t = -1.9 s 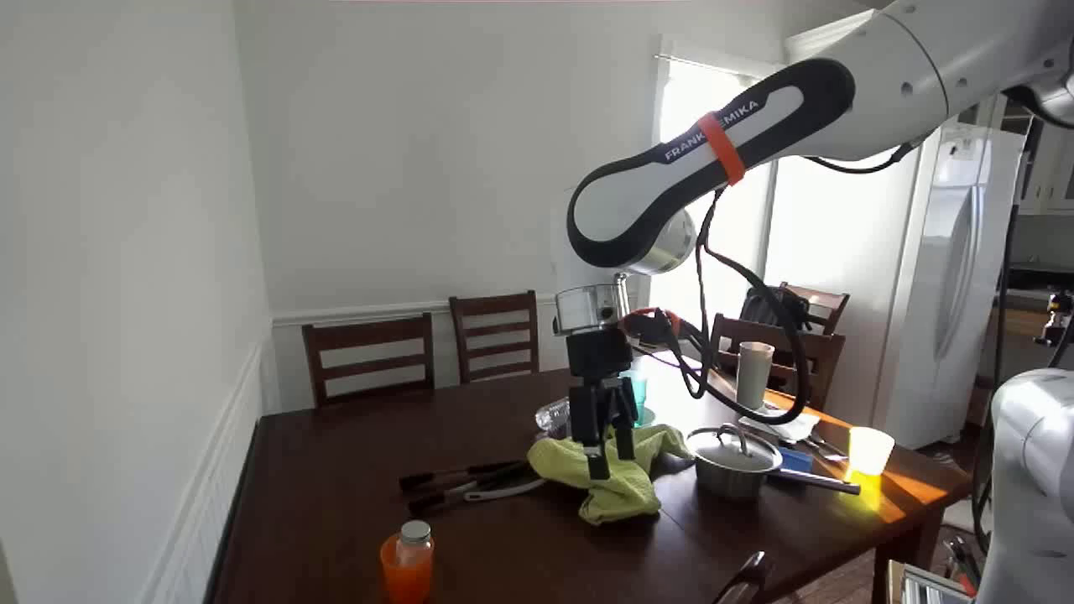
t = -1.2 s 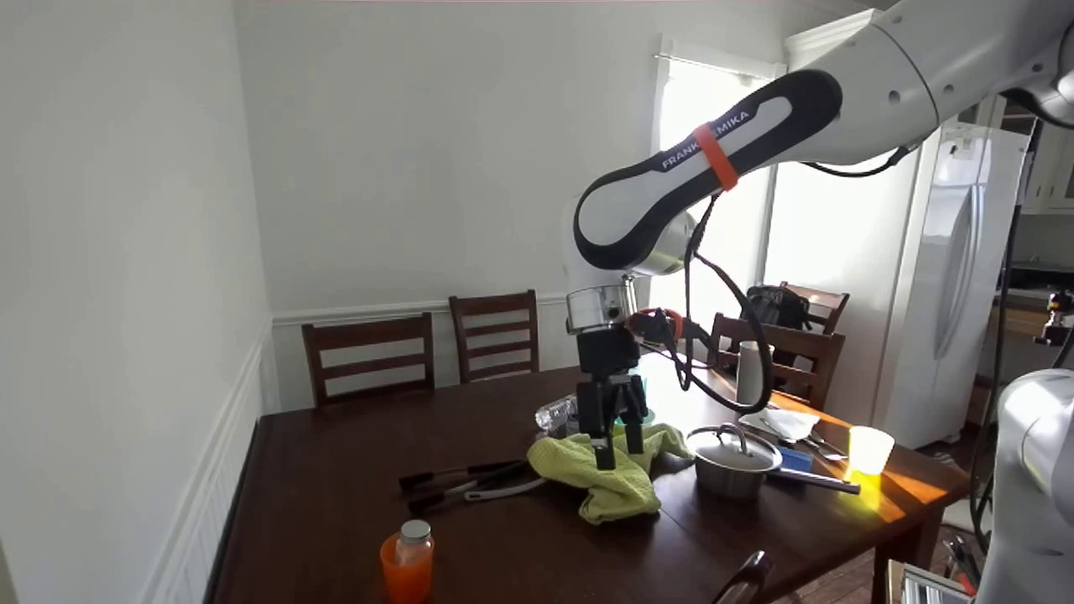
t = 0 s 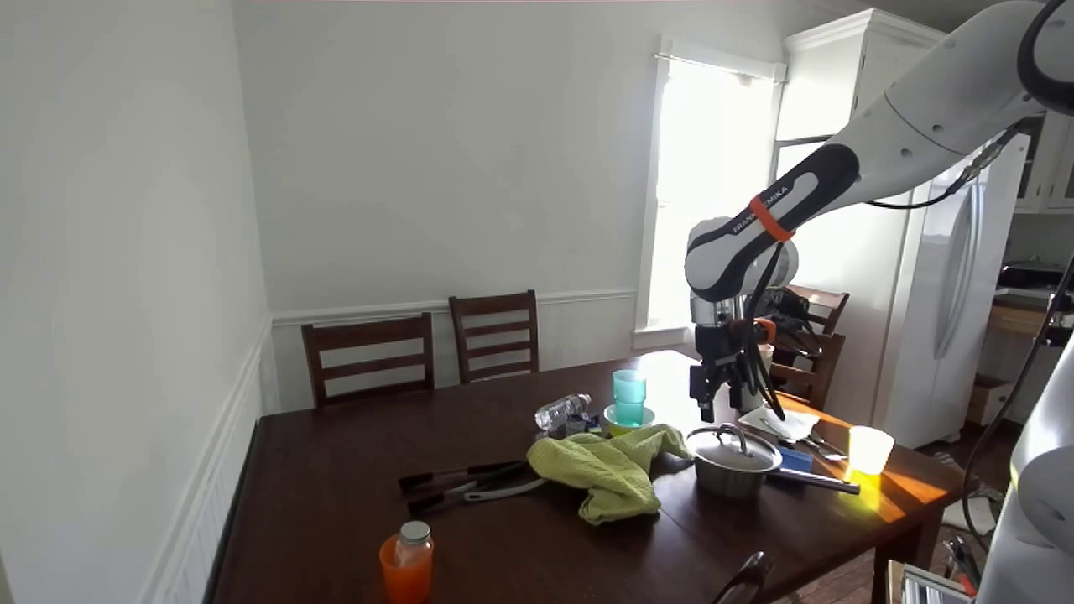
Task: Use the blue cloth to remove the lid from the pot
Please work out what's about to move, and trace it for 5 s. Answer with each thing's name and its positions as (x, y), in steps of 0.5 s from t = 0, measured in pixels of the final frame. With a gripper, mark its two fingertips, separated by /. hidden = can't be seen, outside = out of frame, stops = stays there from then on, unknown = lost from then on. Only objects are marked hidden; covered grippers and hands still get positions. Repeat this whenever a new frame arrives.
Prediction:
blue cloth: (784, 460) (784, 460) (784, 460) (784, 460) (784, 460) (784, 460) (784, 460) (784, 460) (784, 461) (784, 461) (782, 436)
gripper: (736, 407)/(709, 420) (737, 403)/(711, 417) (775, 387)/(759, 406) (789, 397)/(776, 416) (807, 412)/(793, 428) (824, 419)/(815, 435) (811, 434)/(805, 450) (796, 447)/(789, 463) (788, 459)/(782, 474) (787, 463)/(785, 469) (793, 437)/(792, 437)

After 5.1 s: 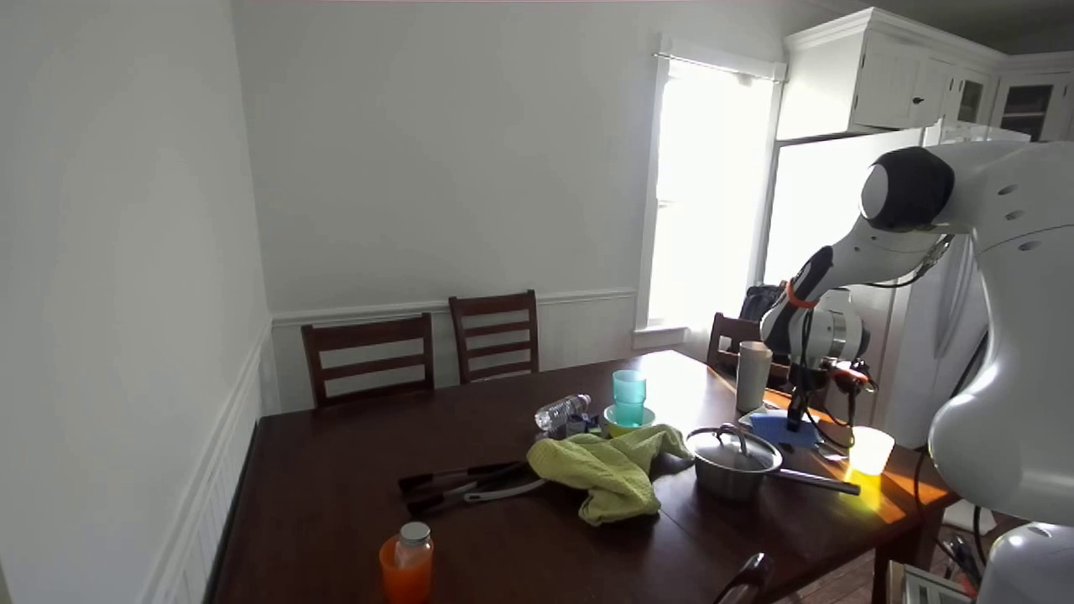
blue cloth: (782, 433) (773, 401) (754, 386) (744, 401) (735, 416) (727, 427) (724, 430) (725, 433) (725, 433) (728, 410) (721, 400)
glass pot lid: (733, 448) (733, 448) (733, 448) (733, 448) (733, 448) (733, 448) (733, 448) (733, 448) (733, 448) (736, 426) (729, 417)
gripper: (794, 431)/(793, 432) (785, 392)/(785, 393) (762, 386)/(761, 387) (747, 413)/(745, 414) (743, 419)/(741, 420) (747, 415)/(732, 421) (751, 418)/(729, 428) (745, 433)/(735, 438) (742, 437)/(738, 439) (745, 414)/(740, 416) (746, 397)/(742, 399)

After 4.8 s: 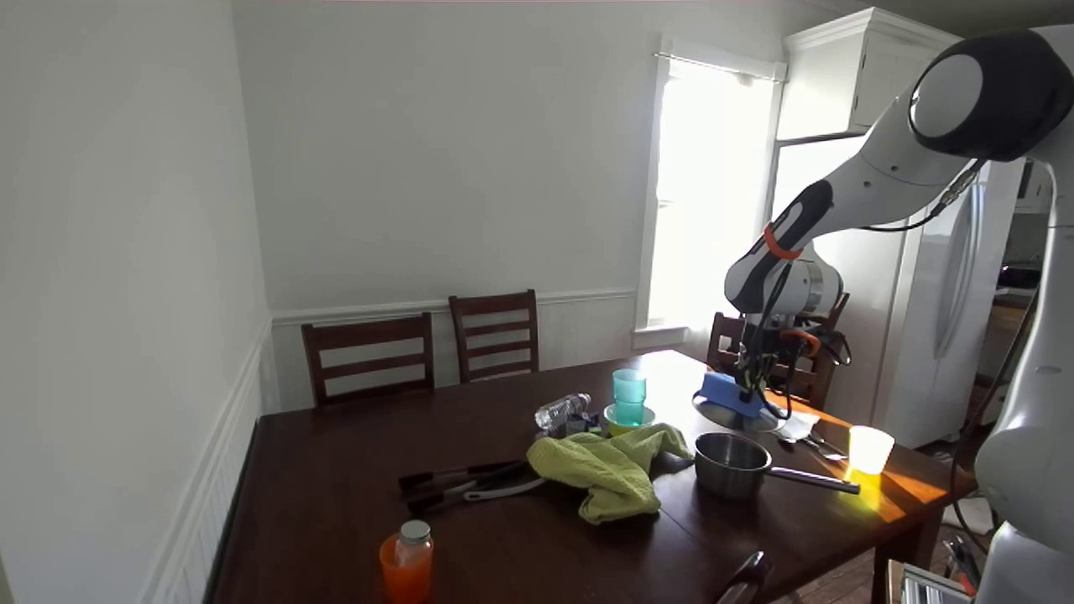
blue cloth: (732, 396) (705, 407) (693, 419) (693, 430) (696, 461) (700, 493) (698, 509) stops
glass pot lid: (738, 411) (715, 425) (701, 436) (701, 444) (706, 477) (712, 511) (708, 529) (703, 536) stops
gripper: (750, 399)/(745, 401) (725, 407)/(721, 409) (711, 419)/(709, 422) (711, 428)/(708, 431) (716, 457)/(714, 460) (719, 490)/(718, 494) (716, 510)/(714, 515) (713, 513)/(709, 522) (714, 499)/(703, 521) (712, 474)/(700, 497) (725, 415)/(714, 433)

